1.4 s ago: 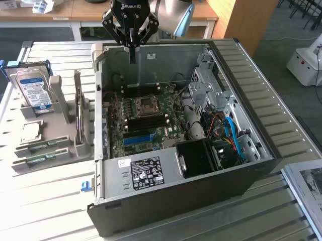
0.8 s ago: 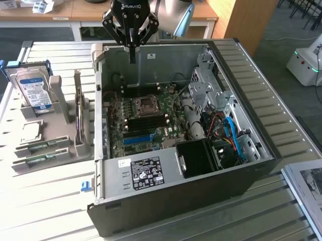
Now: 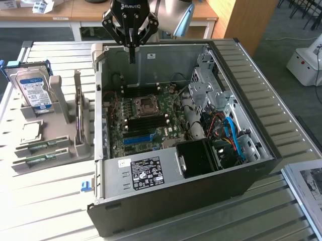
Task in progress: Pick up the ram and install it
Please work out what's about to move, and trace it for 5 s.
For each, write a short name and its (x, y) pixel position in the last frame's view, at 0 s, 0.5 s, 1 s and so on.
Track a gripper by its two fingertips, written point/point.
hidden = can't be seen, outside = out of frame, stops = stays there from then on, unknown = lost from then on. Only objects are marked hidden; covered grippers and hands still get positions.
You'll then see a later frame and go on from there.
black Robotiq gripper: (131, 63)/(134, 63) (127, 63)/(130, 63) (122, 63)/(125, 63) (117, 64)/(120, 63) (111, 64)/(114, 64) (105, 64)/(108, 64) (99, 65)/(102, 64) (93, 65)/(97, 65) (88, 66)/(92, 65) (82, 66)/(86, 66) (77, 66)/(80, 66)

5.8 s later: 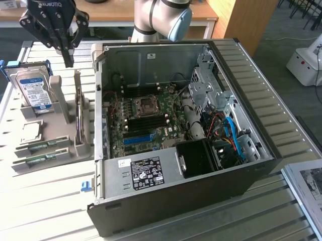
black Robotiq gripper: (68, 67)/(71, 67) (62, 68)/(65, 67) (56, 68)/(60, 67) (51, 68)/(54, 68) (45, 69)/(49, 68) (40, 69)/(43, 69) (34, 70)/(38, 69) (29, 71)/(33, 70) (26, 71)/(30, 71) (24, 72)/(28, 71) (23, 72)/(27, 72)

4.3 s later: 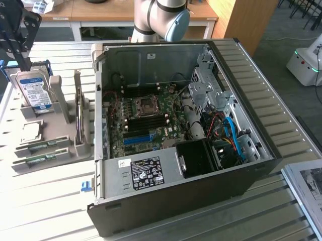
black Robotiq gripper: (24, 71)/(28, 71) (24, 72)/(27, 72) (23, 73)/(27, 72) (23, 74)/(27, 73) (22, 75)/(26, 74) (22, 76)/(26, 75) (22, 77)/(26, 76) (17, 78)/(21, 77) (12, 78)/(16, 77) stops

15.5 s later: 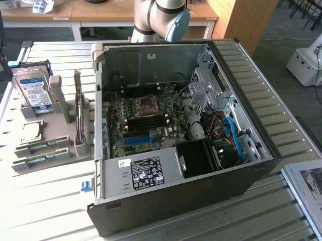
black Robotiq gripper: (8, 80)/(9, 77) (8, 80)/(9, 77) (8, 81)/(9, 78) (7, 81)/(8, 78) (7, 81)/(8, 78) (6, 83)/(7, 80) (6, 84)/(7, 81) (5, 85)/(6, 82) (5, 85)/(6, 82) (5, 87)/(6, 81) (5, 88)/(7, 80)

